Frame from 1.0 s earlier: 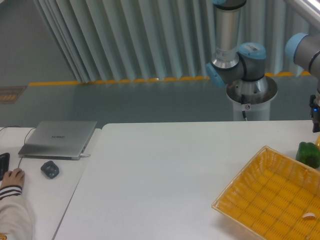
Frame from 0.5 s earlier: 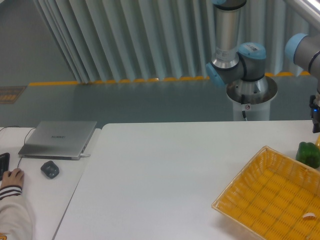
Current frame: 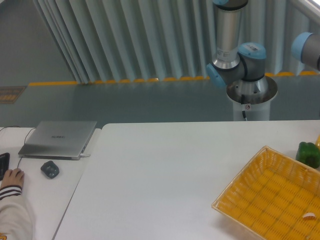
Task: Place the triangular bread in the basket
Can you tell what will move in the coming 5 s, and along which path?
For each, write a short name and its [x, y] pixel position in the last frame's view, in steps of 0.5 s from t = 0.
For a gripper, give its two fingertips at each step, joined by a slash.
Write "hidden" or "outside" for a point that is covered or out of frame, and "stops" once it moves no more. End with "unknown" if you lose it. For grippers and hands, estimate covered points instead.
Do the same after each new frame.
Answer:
triangular bread: hidden hidden hidden hidden hidden hidden hidden [295, 162] [272, 173] [244, 190] [281, 207]
gripper: outside outside outside outside outside outside outside outside/[319, 147] [274, 165]/[266, 163] [273, 177]/[245, 166] [272, 174]/[247, 161]

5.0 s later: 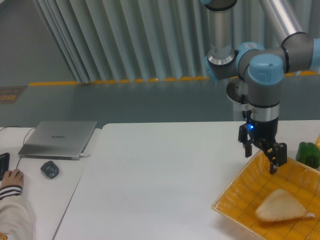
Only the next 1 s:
triangular bread: [281, 207] [274, 202] [274, 202]
gripper: [272, 174]/[247, 161] [296, 155]/[279, 137] outside/[314, 120]

